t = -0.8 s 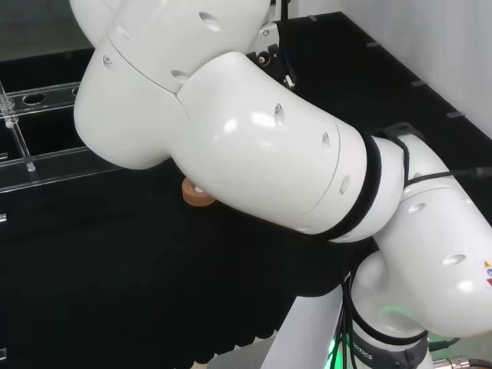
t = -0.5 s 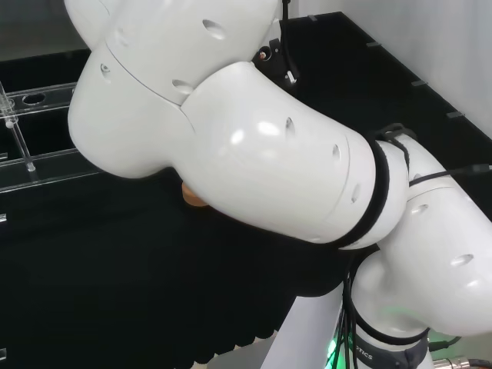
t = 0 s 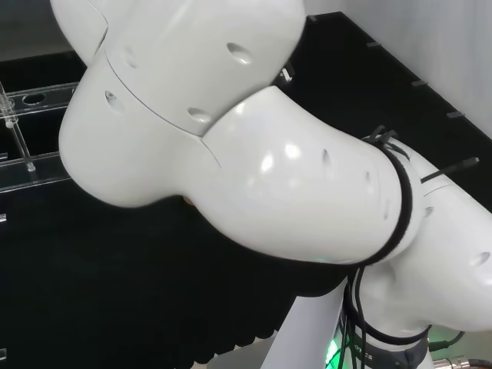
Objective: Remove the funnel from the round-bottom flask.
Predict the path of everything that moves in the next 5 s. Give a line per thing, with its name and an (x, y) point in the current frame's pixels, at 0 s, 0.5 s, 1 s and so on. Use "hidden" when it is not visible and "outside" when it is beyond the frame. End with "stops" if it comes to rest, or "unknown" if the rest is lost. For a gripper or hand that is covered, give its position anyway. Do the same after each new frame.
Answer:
robot's hand: (214, 79) (186, 86) (183, 103) (178, 113) (175, 126) (173, 134) (173, 137) (177, 140) (181, 142) (186, 144) (190, 144)

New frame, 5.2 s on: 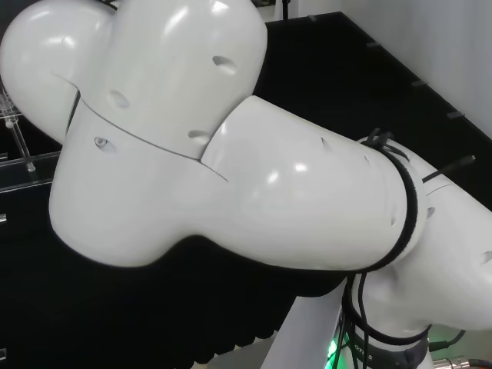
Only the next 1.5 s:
robot's hand: (190, 145) (187, 141) (187, 129) (186, 106)

